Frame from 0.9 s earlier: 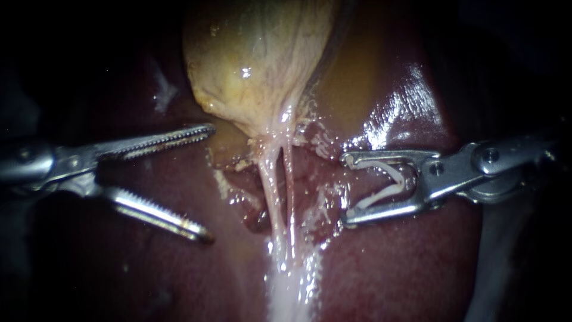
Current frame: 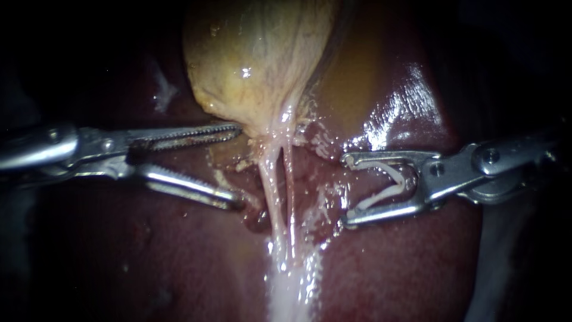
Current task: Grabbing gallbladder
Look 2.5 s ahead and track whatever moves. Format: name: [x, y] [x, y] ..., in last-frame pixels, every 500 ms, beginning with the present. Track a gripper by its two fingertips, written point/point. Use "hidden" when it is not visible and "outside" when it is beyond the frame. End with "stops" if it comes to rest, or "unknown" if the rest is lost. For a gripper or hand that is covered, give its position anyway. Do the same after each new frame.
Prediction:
left gripper: [240, 129]/[238, 207] [258, 136]/[258, 184] [263, 139]/[262, 164] [259, 139]/[258, 149] [250, 138]/[248, 149] [236, 129]/[234, 139]

